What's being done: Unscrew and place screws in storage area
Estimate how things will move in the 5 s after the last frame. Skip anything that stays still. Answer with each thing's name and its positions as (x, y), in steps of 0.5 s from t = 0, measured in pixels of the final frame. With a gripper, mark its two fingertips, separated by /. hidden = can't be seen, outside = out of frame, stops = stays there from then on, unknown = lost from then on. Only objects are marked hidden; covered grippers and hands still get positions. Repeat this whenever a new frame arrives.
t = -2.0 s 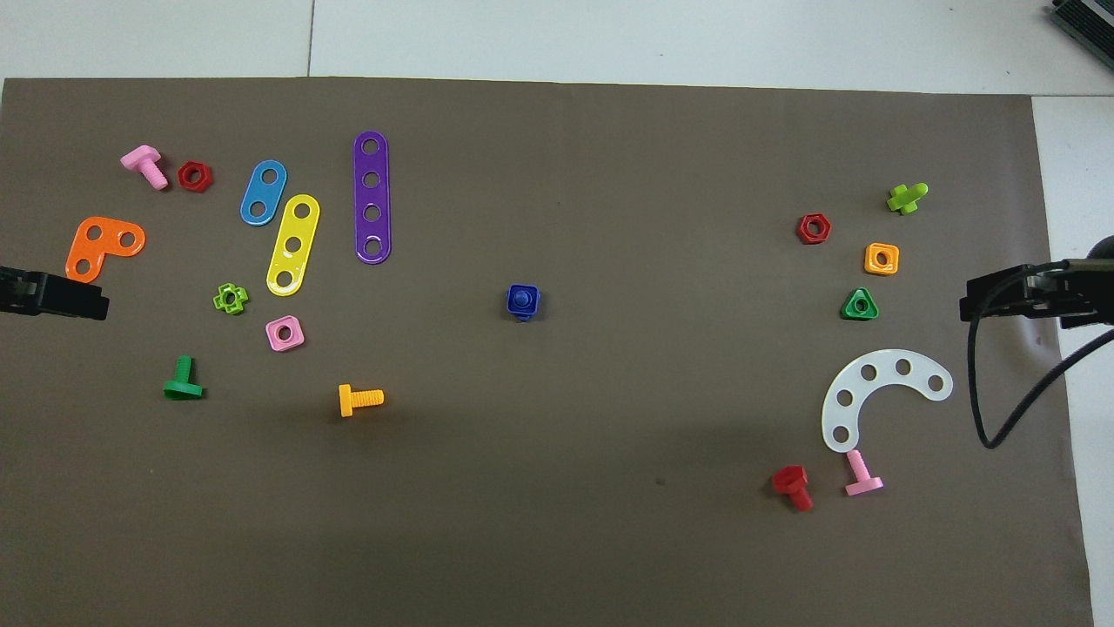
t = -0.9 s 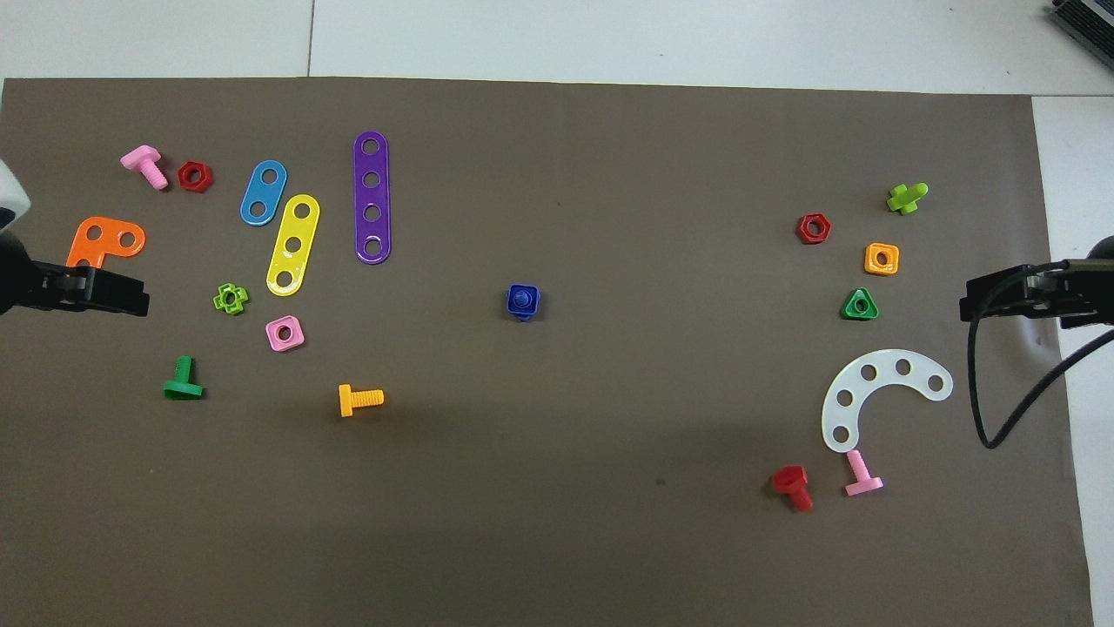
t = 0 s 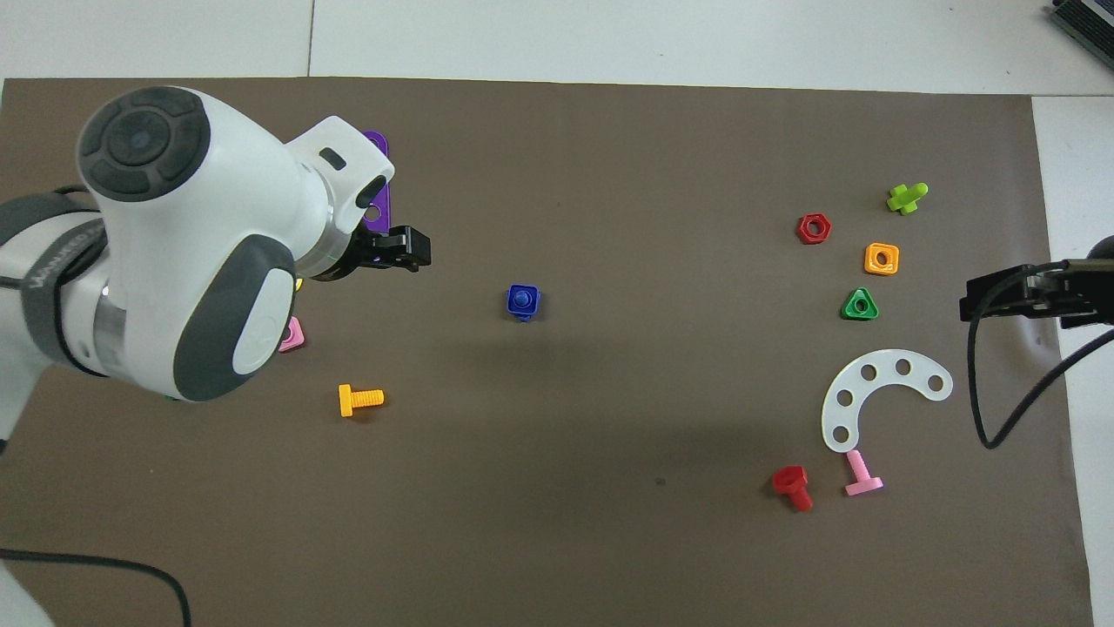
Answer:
blue square nut: (522, 300) (522, 300) (522, 300) (522, 300) (522, 300) (522, 300) hidden hidden (489, 266) (375, 236) (351, 303)
robot's left gripper: (441, 249)/(367, 257) (523, 273)/(458, 278) (545, 271)/(486, 273) (541, 281)/(487, 279) (545, 288)/(495, 284) (542, 289)/(498, 284) (536, 290)/(505, 286) (534, 291)/(505, 287) (517, 261)/(486, 260) (395, 220)/(364, 219) (364, 289)/(335, 285)

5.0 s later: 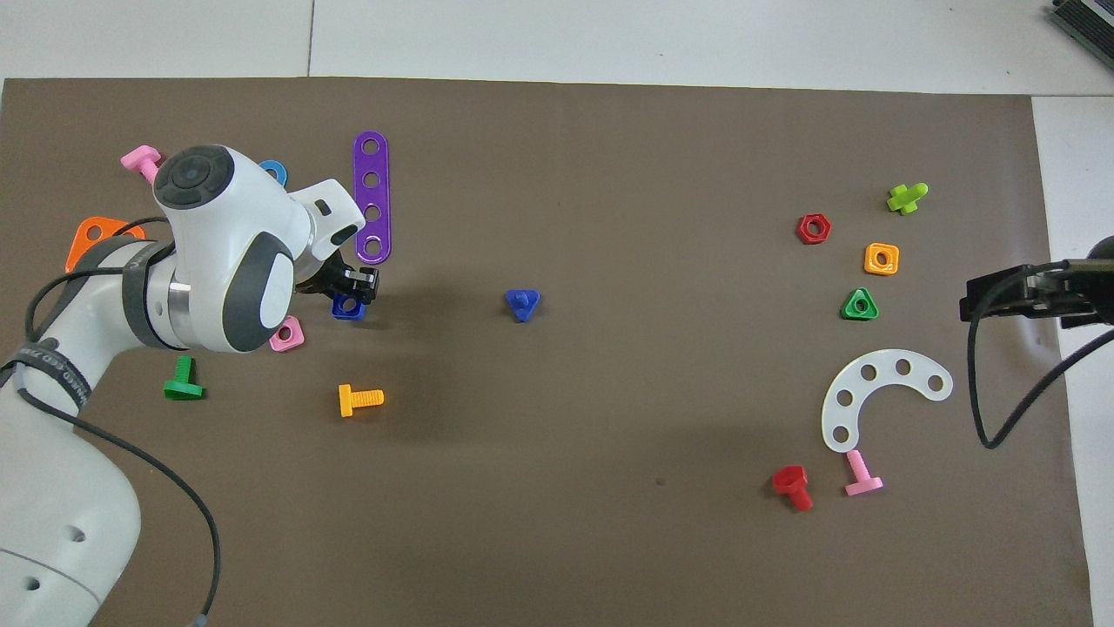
blue triangle-head screw: (522, 305) (522, 305) (522, 305) (522, 305) hidden hidden hidden hidden hidden hidden (801, 278)
robot's left gripper: (365, 291)/(336, 288) (371, 296)/(313, 289) (248, 263)/(184, 259) (127, 284)/(52, 277) (62, 306)/outside (107, 304)/(11, 304) (120, 278)/(30, 280) (96, 266)/outside stops
robot's right gripper: (1064, 317)/(969, 310) (1059, 316)/(964, 310) (954, 291)/(865, 295) (687, 264)/(613, 257) (561, 285)/(497, 281) (544, 295)/(506, 293) (538, 302)/(510, 300) (537, 302)/(511, 301) (529, 302)/(516, 301) (711, 240)/(697, 239) (831, 279)/(819, 279)

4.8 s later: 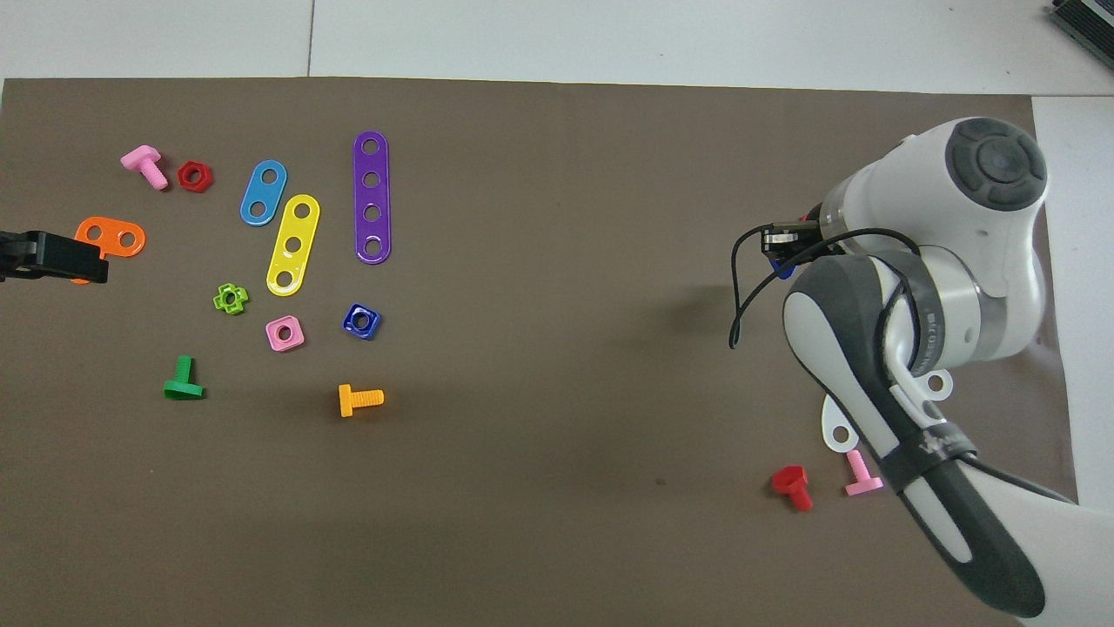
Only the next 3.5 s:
blue triangle-head screw: (787, 263) (824, 303) (812, 306) (801, 308) stops
robot's left gripper: (93, 265)/outside (92, 265)/outside (93, 264)/outside (92, 264)/outside (97, 266)/(1, 266) (112, 293)/(20, 294) (112, 301)/(20, 302) (112, 304)/(21, 303)
robot's right gripper: (807, 264)/(794, 263) (834, 299)/(822, 300) (820, 301)/(805, 301) (869, 272)/(806, 270) (1032, 288)/(944, 279) (1112, 341)/(1018, 332) (1111, 331)/(1014, 325) (1082, 324)/(983, 324)

